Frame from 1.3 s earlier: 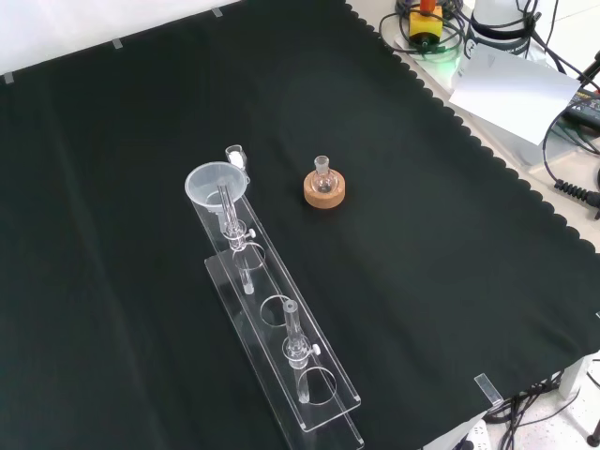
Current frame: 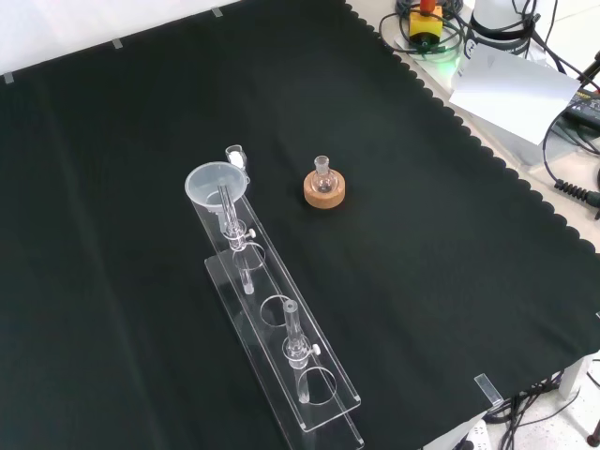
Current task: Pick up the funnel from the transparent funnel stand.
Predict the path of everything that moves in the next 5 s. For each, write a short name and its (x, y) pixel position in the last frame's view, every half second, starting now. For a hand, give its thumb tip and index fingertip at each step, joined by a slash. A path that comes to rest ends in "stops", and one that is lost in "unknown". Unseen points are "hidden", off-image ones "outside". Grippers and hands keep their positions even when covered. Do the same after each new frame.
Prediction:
white five-fingered robot hand: outside outside (221, 22)/(163, 18) (229, 84)/(168, 82) (240, 131)/(170, 129) (253, 153)/(169, 154) (268, 164)/(177, 175) (271, 172)/(177, 188) (268, 179)/(175, 197) (264, 182)/(172, 202) (262, 185)/(171, 207)

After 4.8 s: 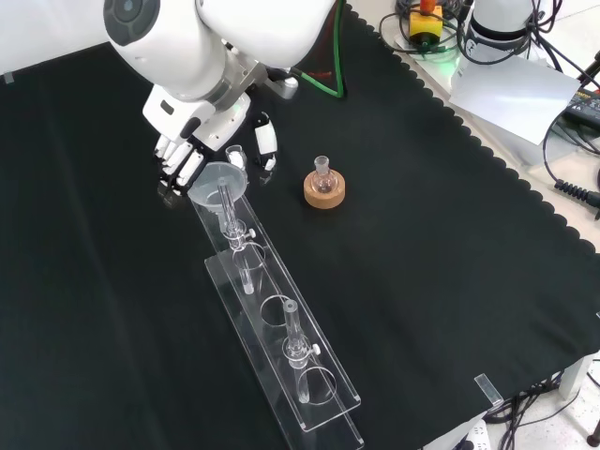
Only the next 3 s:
translucent plastic funnel: (217, 189) (217, 189) (217, 189) (217, 189) (225, 185) (222, 163) (229, 134)
white five-fingered robot hand: (262, 183)/(172, 204) (262, 189)/(170, 212) (260, 191)/(169, 215) (259, 190)/(170, 214) (263, 191)/(187, 210) (261, 172)/(177, 186) (268, 140)/(184, 151)

